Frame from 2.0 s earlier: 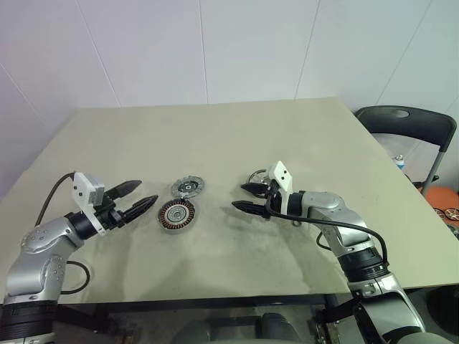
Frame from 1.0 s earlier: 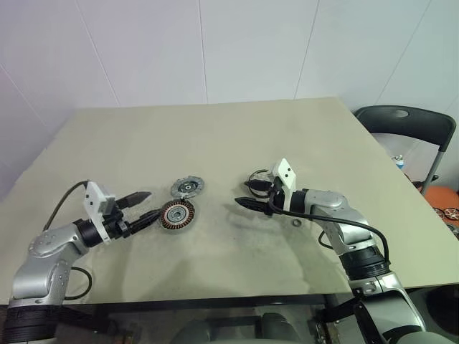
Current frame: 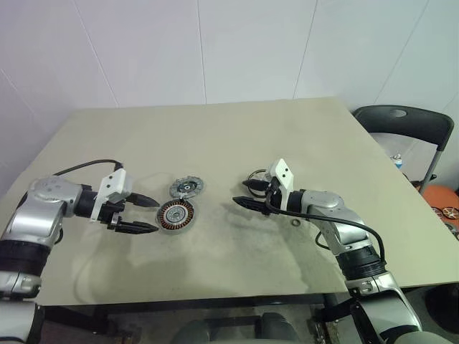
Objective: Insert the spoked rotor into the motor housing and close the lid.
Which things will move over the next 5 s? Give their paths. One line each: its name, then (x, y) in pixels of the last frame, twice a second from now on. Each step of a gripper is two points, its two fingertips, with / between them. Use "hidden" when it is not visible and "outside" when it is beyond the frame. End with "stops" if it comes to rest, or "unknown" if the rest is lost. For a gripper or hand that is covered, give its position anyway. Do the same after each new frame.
left gripper: (160, 206)/(159, 229) (160, 219)/(150, 241) (161, 229)/(144, 250) (167, 227)/(145, 255) (165, 225)/(144, 251) (165, 223)/(145, 248) (161, 227)/(152, 240) (161, 227)/(158, 232) (163, 224)/(161, 227) (162, 209)/(161, 211) (145, 201)/(143, 204)

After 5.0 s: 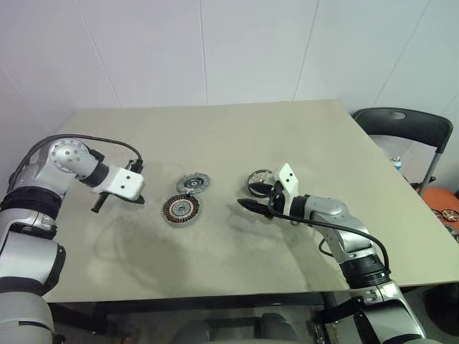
motor housing with copper coils: (181, 211) (180, 211) (180, 211) (180, 211) (182, 211) (182, 210) (184, 210) (185, 210) (187, 209) (190, 208) (194, 206)
spoked metal rotor: (263, 184) (261, 184) (261, 184) (261, 184) (263, 184) (263, 184) (263, 184) (265, 185) (267, 185) (269, 185) (272, 186)
left gripper: (145, 201)/(143, 204) (157, 209)/(149, 223) (164, 204)/(153, 225) (170, 198)/(158, 226) (173, 203)/(158, 231) (175, 210)/(157, 236) (178, 215)/(157, 239) (176, 215)/(165, 229) (175, 214)/(172, 219) (177, 213)/(174, 217) (182, 212)/(179, 217)
right gripper: (248, 185)/(237, 200) (247, 188)/(236, 203) (248, 190)/(236, 206) (248, 193)/(237, 209) (247, 195)/(236, 211) (246, 198)/(236, 214) stops

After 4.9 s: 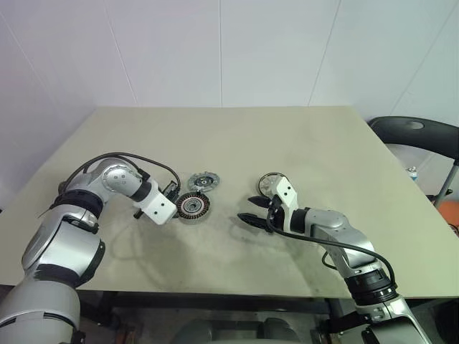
motor housing with copper coils: (192, 207) (199, 203) (200, 201) (210, 209) (219, 216) (219, 222) (220, 218) (221, 218) (223, 221) (226, 227) (224, 227)
round gray motor lid: (204, 182) (194, 180) (207, 176) (219, 184) (231, 193) (236, 197) (238, 197) (238, 195) (238, 197) (238, 199) (236, 200)
spoked metal rotor: (273, 186) (270, 186) (270, 186) (268, 185) (266, 184) (265, 184) (267, 185) (267, 184) (266, 184) stops
left gripper: (180, 212)/(177, 217) (190, 211)/(187, 217) (190, 210)/(187, 216) (197, 216)/(194, 222) (204, 222)/(202, 228) (204, 226)/(201, 231) (204, 222)/(201, 227) (203, 219)/(195, 226) (200, 215)/(189, 225) (192, 206)/(184, 218) (179, 205)/(180, 216)
right gripper: (247, 199)/(237, 215) (248, 199)/(237, 214) (248, 199)/(237, 214) (248, 199)/(238, 215) (249, 199)/(238, 215) (249, 200)/(238, 215) (248, 200)/(238, 215) (249, 202)/(238, 217) (255, 203)/(245, 220) (274, 197)/(266, 213) (257, 205)/(252, 225)

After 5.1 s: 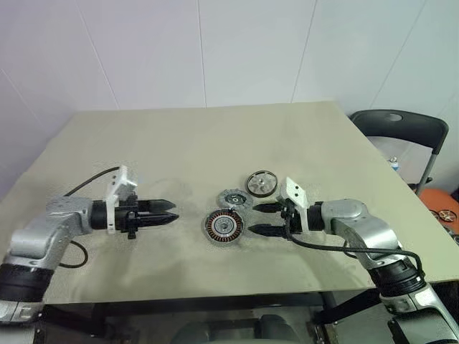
small metal bearing ring: hidden hidden hidden hidden (297, 223) (292, 222) (290, 221) (290, 221) (289, 221) (258, 212) (236, 215)
left gripper: (176, 206)/(179, 216) (169, 186)/(176, 193) (173, 183)/(180, 190) (177, 180)/(184, 187) (180, 175)/(186, 182) (181, 176)/(188, 183) (180, 180)/(187, 188) (179, 180)/(186, 187) (177, 179)/(185, 187) (179, 179)/(185, 187) (180, 184)/(187, 192)
right gripper: (252, 208)/(247, 229) (249, 214)/(243, 234) (268, 216)/(260, 233) (287, 217)/(277, 233) (302, 217)/(290, 232) (297, 215)/(285, 229) (291, 213)/(280, 227) (291, 214)/(280, 226) (288, 215)/(283, 222) (258, 207)/(255, 214) (235, 210)/(233, 217)

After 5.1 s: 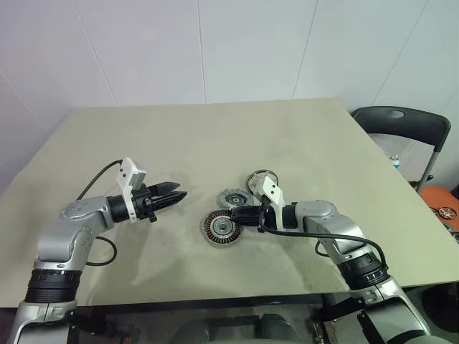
small metal bearing ring: (232, 216) (225, 222) (222, 224) (219, 225) (218, 226) (221, 225) (222, 225) (222, 225) (222, 225) (221, 225) (218, 225)
right gripper: (232, 211)/(229, 219) (225, 216)/(222, 224) (222, 219)/(218, 226) (219, 219)/(216, 227) (217, 220)/(214, 228) (220, 218)/(216, 227) (221, 209)/(217, 222) (225, 187)/(221, 196) (239, 182)/(237, 186) (278, 167)/(276, 170) (270, 199)/(267, 201)

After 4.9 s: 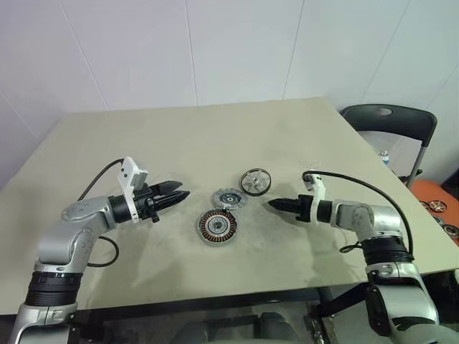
spoked metal rotor: (255, 182) (255, 182) (254, 182) (253, 181) (253, 181) (250, 181) (247, 182) (218, 214) (214, 217) (212, 224) (211, 227)
left gripper: (183, 183)/(191, 192) (181, 186)/(189, 194) (181, 187)/(189, 195) (180, 188)/(188, 196) (179, 189)/(187, 198) (179, 189)/(186, 198) (179, 189)/(186, 197) (179, 189)/(186, 199) stops
right gripper: (270, 201)/(268, 203) (267, 191)/(265, 193) (255, 192)/(253, 195) (255, 189)/(255, 192) (255, 186)/(256, 190) (255, 186)/(257, 190) (253, 188)/(256, 192) (229, 219)/(232, 221) (223, 220)/(226, 223) (221, 226)/(224, 228) (219, 229)/(222, 230)

